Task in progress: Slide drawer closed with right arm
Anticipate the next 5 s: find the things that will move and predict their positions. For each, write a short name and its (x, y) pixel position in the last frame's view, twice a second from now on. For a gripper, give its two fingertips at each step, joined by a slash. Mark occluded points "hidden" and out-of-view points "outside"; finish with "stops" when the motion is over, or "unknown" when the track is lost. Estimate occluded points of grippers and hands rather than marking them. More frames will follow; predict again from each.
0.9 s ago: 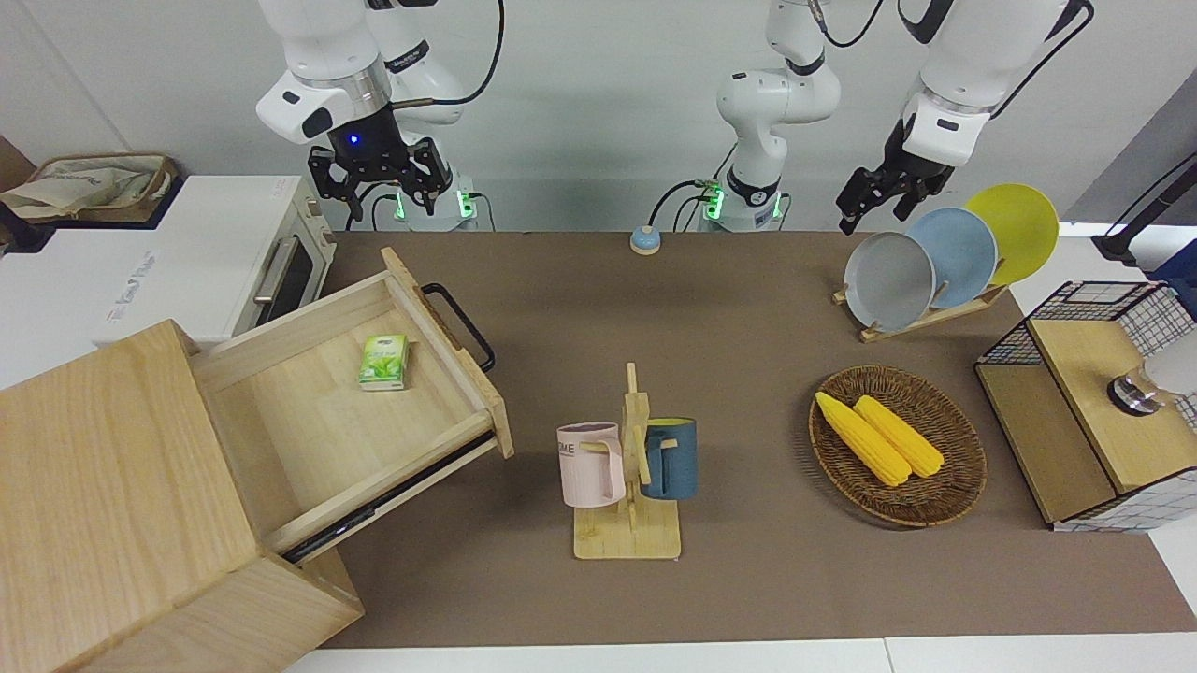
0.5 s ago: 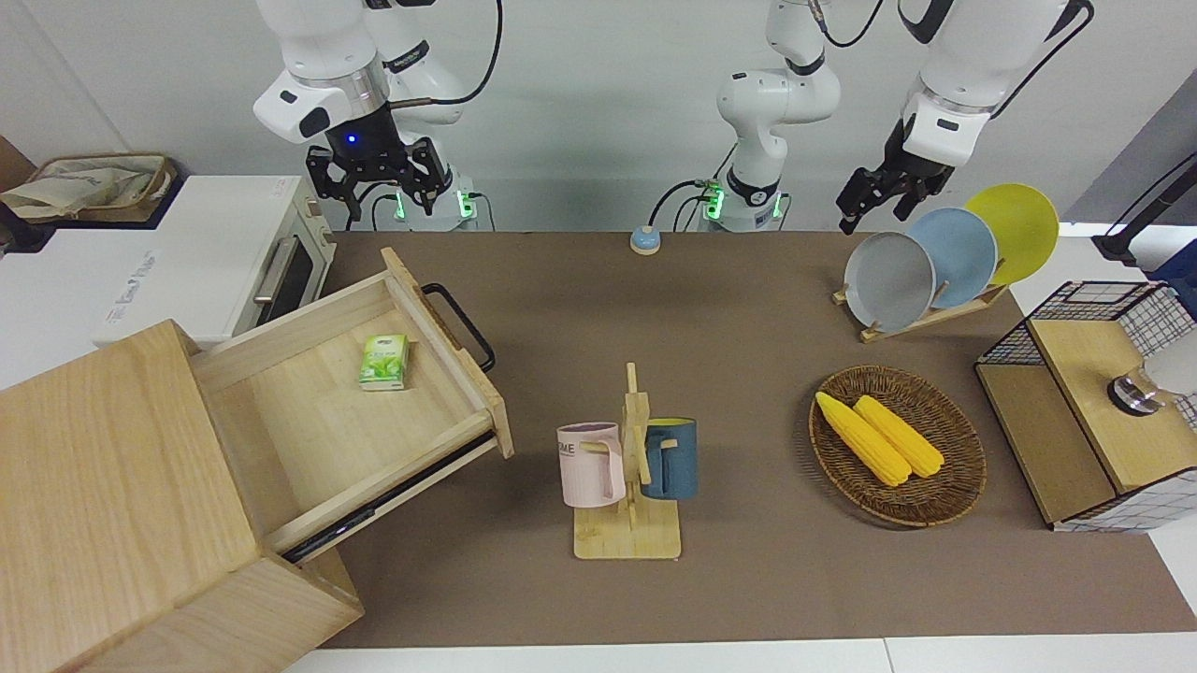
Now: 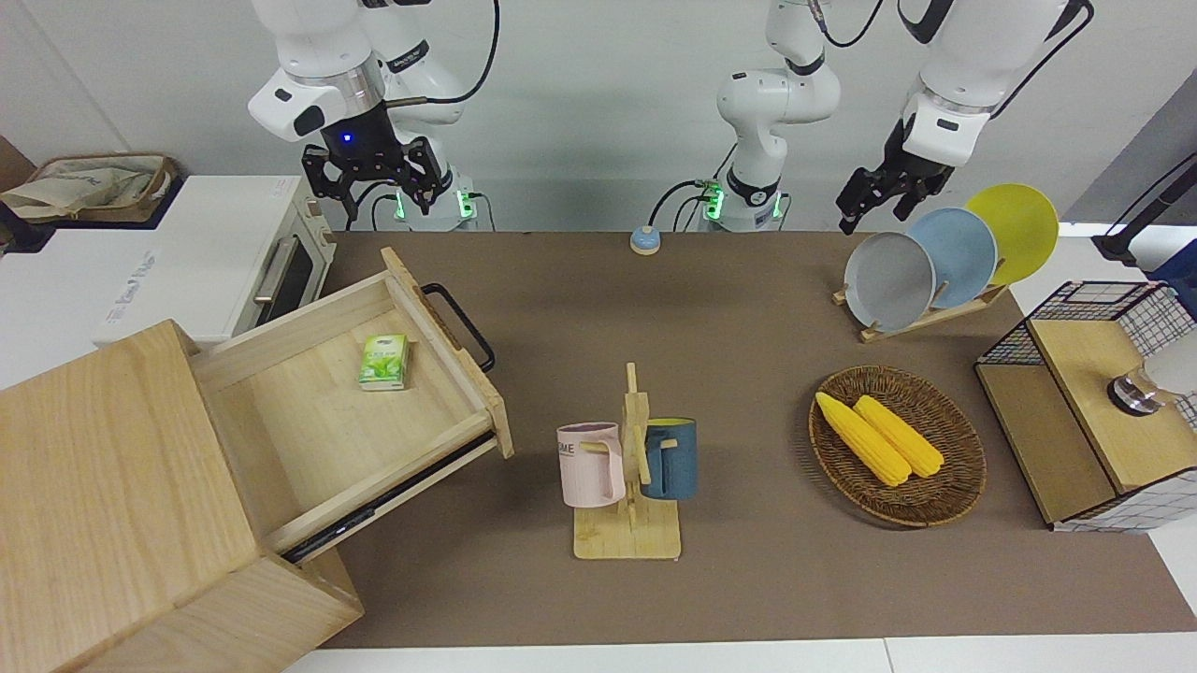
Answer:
left gripper: (352, 219)/(428, 209) (352, 219)/(428, 209) (352, 219)/(428, 209) (350, 219)/(425, 211) (364, 220)/(409, 215) (383, 222)/(396, 219) (406, 216)/(414, 214) (436, 222)/(444, 220) (474, 246)/(481, 243) (508, 270)/(515, 266) (493, 305)/(501, 302)

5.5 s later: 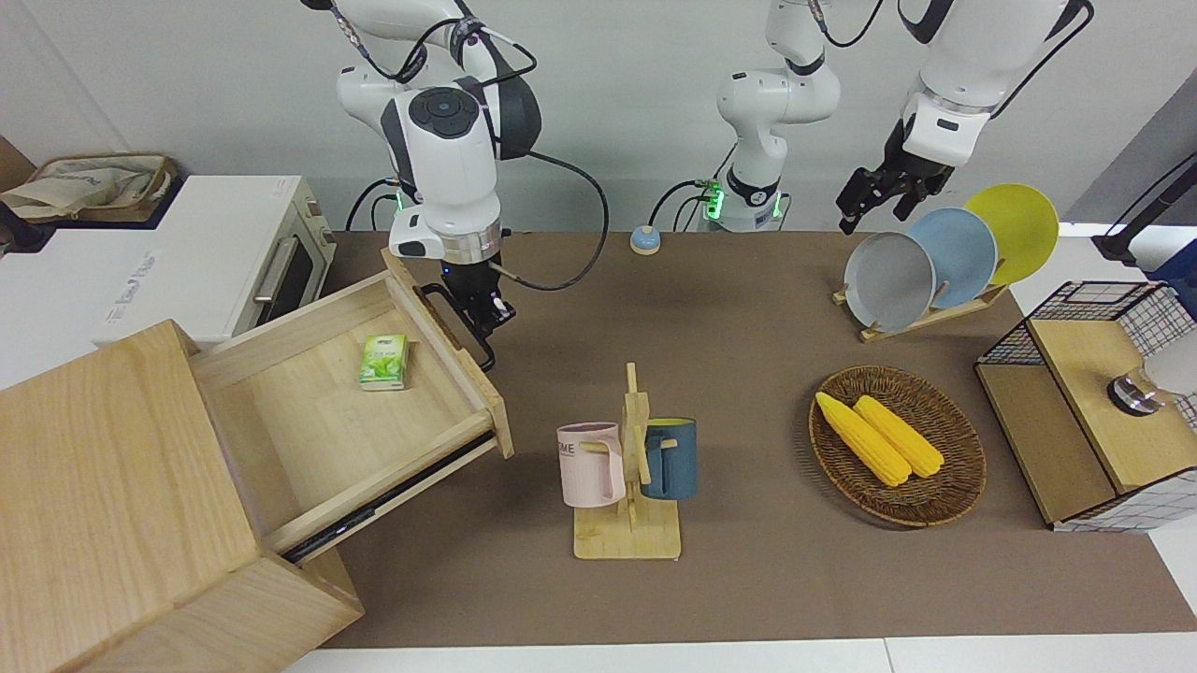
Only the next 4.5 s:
wooden drawer with black handle: (344, 406) (292, 434) (224, 470) (168, 499) (150, 509) (145, 511) stops
small green packet: (383, 363) (328, 389) (260, 425) hidden hidden hidden hidden hidden hidden hidden
left gripper: (479, 338)/(488, 335) (427, 373)/(436, 369) (359, 397)/(368, 393) (303, 416)/(312, 412) (284, 422)/(294, 418) (280, 426)/(289, 422) (277, 430)/(286, 426) (301, 409)/(311, 406) (319, 358)/(350, 370) (301, 245)/(378, 247)

